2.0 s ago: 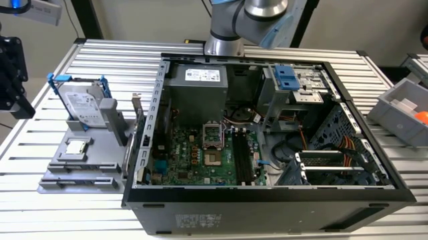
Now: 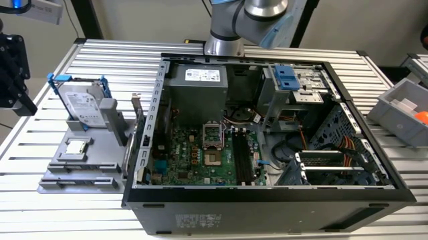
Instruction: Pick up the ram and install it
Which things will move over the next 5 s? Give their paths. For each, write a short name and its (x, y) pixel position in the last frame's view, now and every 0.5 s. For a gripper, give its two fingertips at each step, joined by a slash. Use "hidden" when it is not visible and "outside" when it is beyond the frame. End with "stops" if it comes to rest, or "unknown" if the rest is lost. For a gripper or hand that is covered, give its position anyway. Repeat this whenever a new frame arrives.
gripper: (28, 112)/(28, 112) (34, 86)/(10, 131) (34, 86)/(10, 131) (34, 86)/(10, 131) (34, 87)/(11, 131) (36, 89)/(13, 133) (37, 91)/(15, 135) (38, 92)/(16, 137) (40, 94)/(18, 138) stops

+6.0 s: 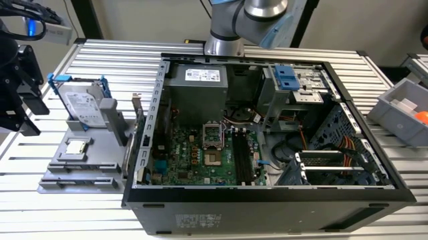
gripper: (42, 98)/(22, 142) (44, 100)/(24, 144) (46, 103)/(26, 146) (47, 104)/(28, 148) (48, 106)/(30, 149) (50, 108)/(32, 151) (51, 109)/(33, 152) (52, 110)/(35, 153) (54, 112)/(36, 155) (55, 114)/(38, 157) (56, 115)/(40, 158)

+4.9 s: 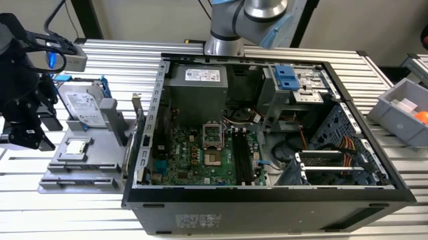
gripper: (56, 115)/(39, 158) (57, 117)/(41, 159) (57, 119)/(41, 162) (58, 121)/(42, 164) (59, 123)/(43, 166) (60, 125)/(45, 168) (61, 126)/(46, 169) (62, 128)/(47, 171) (64, 130)/(48, 172) stops

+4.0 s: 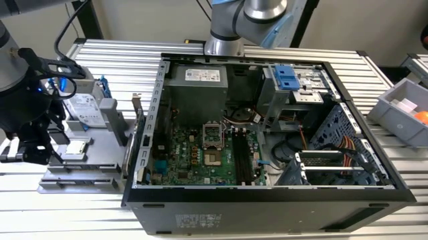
gripper: (64, 130)/(48, 172) (64, 131)/(49, 173) (65, 131)/(50, 173) (66, 133)/(51, 175) (66, 134)/(52, 176) (67, 136)/(53, 177) (68, 137)/(54, 178) (70, 139)/(56, 180) (71, 140)/(57, 181) stops

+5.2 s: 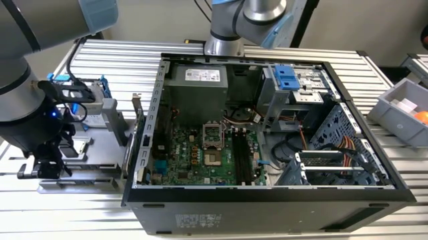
gripper: (73, 144)/(58, 185) (74, 146)/(60, 187) (75, 148)/(61, 189) (76, 150)/(63, 191) (77, 152)/(64, 192) (78, 153)/(65, 193) (79, 155)/(66, 195) (80, 157)/(66, 197) (80, 158)/(67, 198) stops

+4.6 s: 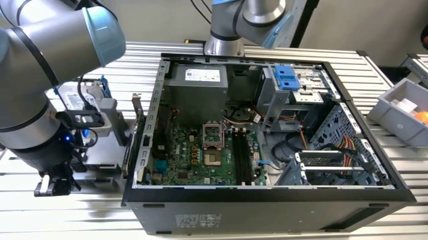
gripper: (82, 160)/(68, 200) (82, 161)/(69, 200) (82, 161)/(69, 201) (83, 162)/(69, 201) (83, 162)/(70, 202) (83, 164)/(70, 200) (79, 183)/(79, 183) stops

